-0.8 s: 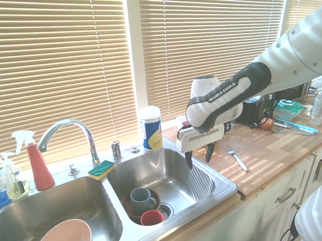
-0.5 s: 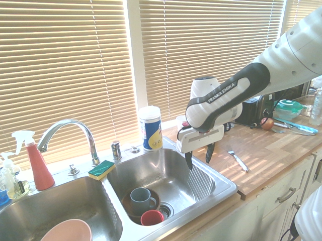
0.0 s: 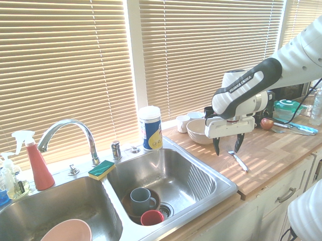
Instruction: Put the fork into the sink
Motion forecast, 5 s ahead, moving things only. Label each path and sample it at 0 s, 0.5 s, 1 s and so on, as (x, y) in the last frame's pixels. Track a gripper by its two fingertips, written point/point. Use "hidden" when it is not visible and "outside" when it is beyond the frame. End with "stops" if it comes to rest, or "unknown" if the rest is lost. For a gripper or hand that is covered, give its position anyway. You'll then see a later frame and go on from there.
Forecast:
metal fork: (238, 160) (238, 160) (238, 160) (237, 160) (235, 160) (233, 152) (222, 133) (189, 146) (174, 167) (161, 188) (162, 195)
robot gripper: (218, 156)/(235, 153) (223, 161)/(241, 158) (228, 166)/(246, 163) (232, 167)/(243, 165) (234, 166)/(240, 165) (235, 157)/(238, 156) (223, 138)/(228, 137) (191, 151)/(195, 150) (176, 172)/(180, 170) (164, 193)/(167, 190) (164, 199)/(167, 197)

